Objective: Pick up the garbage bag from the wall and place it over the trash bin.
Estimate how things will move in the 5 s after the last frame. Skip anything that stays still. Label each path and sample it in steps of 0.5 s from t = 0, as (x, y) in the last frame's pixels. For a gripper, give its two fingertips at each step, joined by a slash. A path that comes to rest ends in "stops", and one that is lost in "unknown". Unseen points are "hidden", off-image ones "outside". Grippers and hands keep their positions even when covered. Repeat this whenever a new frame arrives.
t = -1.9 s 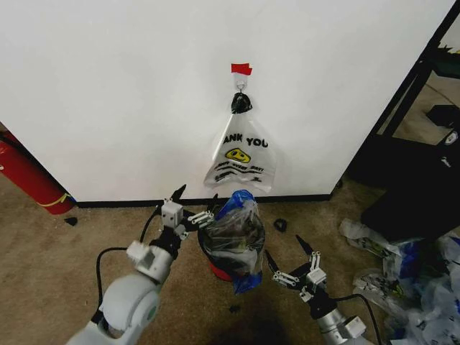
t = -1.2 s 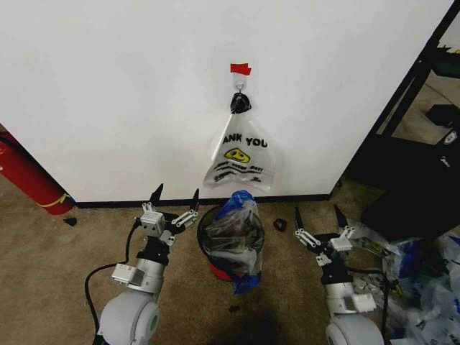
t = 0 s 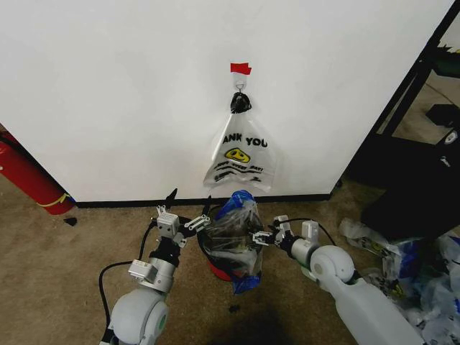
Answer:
red trash bin with black rim: (230, 243) (232, 243) (238, 246) (241, 249) (243, 245) (243, 242) (242, 241) (240, 240) (239, 239) (236, 239) (234, 239)
clear garbage bag with blue handles: (235, 241) (238, 242) (247, 249) (252, 257) (252, 251) (251, 248) (249, 247) (248, 245) (247, 243) (243, 242) (239, 240)
robot's left gripper: (177, 191)/(209, 197) (176, 191)/(207, 197) (173, 191)/(204, 196) (172, 187)/(204, 195) (206, 194)/(235, 217) (221, 201)/(245, 227) (221, 199)/(237, 213) (224, 202)/(226, 204) (212, 191)/(212, 191) (203, 188)/(203, 188) (206, 200)/(206, 200)
robot's right gripper: (266, 227)/(247, 230) (265, 232)/(252, 233) (268, 234)/(265, 234) (268, 252)/(268, 252) (271, 219)/(271, 219) (270, 221)/(270, 221) (266, 220)/(266, 220) (267, 217)/(267, 217) (271, 217)/(270, 217) (260, 222)/(260, 222) (263, 217)/(262, 217)

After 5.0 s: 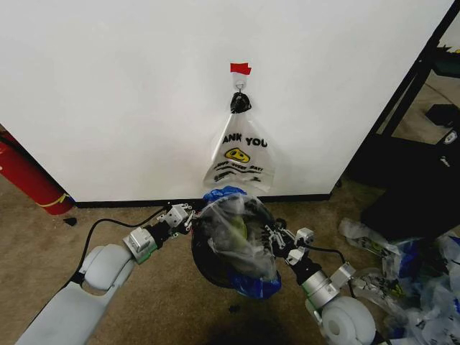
red trash bin with black rim: (234, 239) (238, 229) (248, 220) (250, 218) (249, 218) (248, 217) (252, 215) (255, 213) (252, 220) (252, 222) (256, 217)
clear garbage bag with blue handles: (239, 240) (245, 232) (256, 223) (259, 220) (256, 219) (256, 220) (258, 219) (258, 218) (253, 223) (252, 224) (257, 220)
robot's left gripper: (206, 200)/(206, 200) (202, 197)/(208, 202) (176, 192)/(199, 195) (214, 227)/(243, 242) (226, 224)/(253, 239) (240, 233)/(253, 241) (245, 237)/(245, 237) (227, 245)/(227, 245) (217, 243)/(217, 243) (217, 241)/(221, 243) (209, 242)/(226, 255)
robot's right gripper: (263, 217)/(262, 217) (267, 215)/(267, 215) (282, 211)/(282, 210) (283, 207)/(283, 207) (279, 207)/(279, 207) (279, 207)/(279, 207) (281, 205)/(281, 205) (289, 207)/(289, 207) (284, 216)/(284, 216) (281, 216)/(281, 216) (290, 214)/(290, 214)

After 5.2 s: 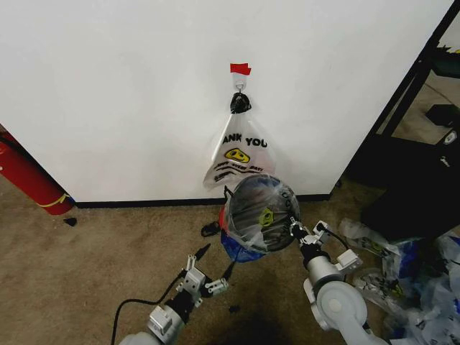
red trash bin with black rim: (259, 214) (252, 217) (247, 219) (245, 219) (243, 221) (239, 227) (234, 230) (225, 233) stops
clear garbage bag with blue handles: (259, 218) (253, 219) (248, 219) (246, 219) (242, 220) (237, 226) (233, 229) (225, 233) (221, 237) (225, 233) (225, 234)
robot's left gripper: (210, 246)/(233, 262) (201, 244)/(227, 253) (200, 240)/(225, 255) (204, 223)/(231, 244) (240, 229)/(260, 237) (239, 223)/(242, 225) (237, 224)/(238, 224) (224, 213)/(224, 213) (218, 205)/(218, 205) (223, 209)/(223, 209) (227, 209)/(228, 209)
robot's right gripper: (290, 213)/(290, 213) (281, 214)/(281, 214) (280, 216)/(280, 216) (284, 214)/(284, 214) (273, 212)/(273, 212) (268, 212)/(267, 212) (266, 214)/(266, 214) (254, 217)/(253, 217) (253, 220)/(253, 220) (255, 220)/(255, 220) (257, 220)/(256, 220)

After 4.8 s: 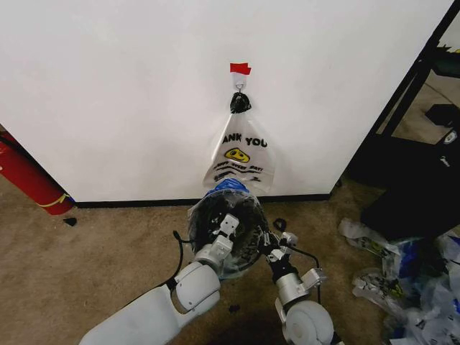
red trash bin with black rim: (228, 233) (221, 237) (216, 241) (220, 241) (215, 242) (211, 240) (210, 240) (210, 238) (209, 236) (206, 237) (202, 240)
clear garbage bag with blue handles: (228, 231) (221, 236) (216, 239) (221, 240) (215, 241) (211, 244) (210, 245) (209, 244) (208, 244) (205, 243) (202, 244)
robot's left gripper: (233, 217)/(233, 217) (216, 204)/(216, 204) (207, 204)/(207, 204) (213, 212)/(213, 212) (221, 233)/(221, 233) (228, 237)/(228, 237) (216, 220)/(216, 220) (228, 240)/(228, 241) (230, 242)/(231, 242) (228, 229)/(228, 229) (216, 221)/(216, 221)
robot's right gripper: (260, 217)/(259, 217) (249, 225)/(249, 225) (246, 227)/(246, 227) (253, 221)/(253, 221) (243, 223)/(243, 223) (239, 222)/(239, 223) (241, 224)/(241, 224) (242, 221)/(242, 221) (240, 221)/(239, 221) (239, 220)/(239, 220) (234, 222)/(234, 222)

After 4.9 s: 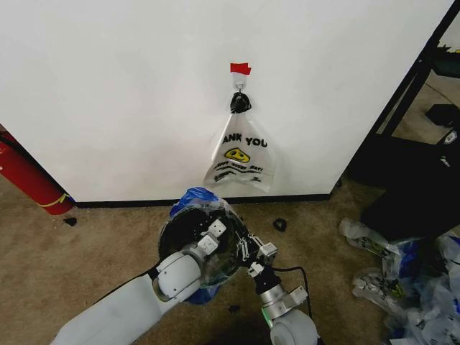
red trash bin with black rim: (202, 241) (203, 239) (203, 241) (206, 241) (219, 227) (230, 217) (239, 212) (238, 219) (241, 217) (246, 215) (248, 211)
clear garbage bag with blue handles: (202, 244) (203, 243) (203, 244) (206, 242) (220, 228) (231, 217) (238, 213) (236, 219) (240, 218) (245, 215) (246, 210)
robot's left gripper: (218, 222)/(218, 222) (220, 223)/(220, 223) (215, 214)/(215, 214) (200, 211)/(200, 211) (220, 221)/(220, 221) (222, 218)/(233, 228) (183, 223)/(206, 241) (167, 217)/(190, 232) (192, 218)/(214, 237) (189, 218)/(208, 240) (189, 222)/(207, 245)
robot's right gripper: (235, 222)/(235, 222) (238, 221)/(237, 221) (242, 222)/(242, 222) (235, 226)/(234, 226) (240, 221)/(240, 221) (268, 211)/(267, 211) (273, 212)/(273, 212) (265, 220)/(265, 220) (269, 222)/(269, 222) (274, 216)/(274, 216) (276, 213)/(276, 213)

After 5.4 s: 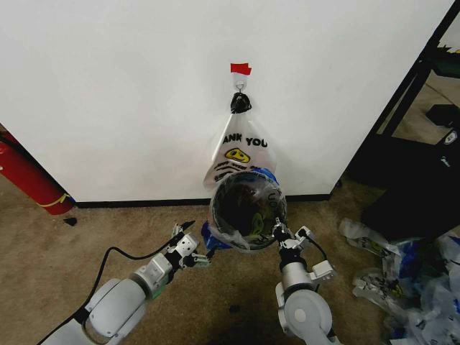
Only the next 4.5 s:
red trash bin with black rim: (248, 211) (244, 214) (242, 216) (250, 225) (254, 240) (252, 254) (249, 268) (243, 272) (241, 251) (248, 231)
clear garbage bag with blue handles: (246, 211) (242, 214) (241, 216) (250, 224) (256, 240) (253, 254) (248, 268) (245, 273) (244, 251) (248, 235)
robot's left gripper: (191, 223)/(211, 245) (189, 223)/(210, 242) (188, 218)/(205, 241) (178, 218)/(188, 245) (188, 189)/(209, 211) (203, 199)/(221, 224) (196, 201)/(214, 224) (183, 206)/(199, 227) (189, 199)/(206, 221) (160, 199)/(187, 211)
robot's right gripper: (277, 213)/(277, 213) (271, 217)/(271, 217) (271, 218)/(271, 218) (278, 217)/(278, 217) (276, 214)/(276, 214) (269, 222)/(269, 223) (261, 232)/(261, 232) (261, 238)/(261, 238) (263, 224)/(263, 224) (272, 220)/(272, 220)

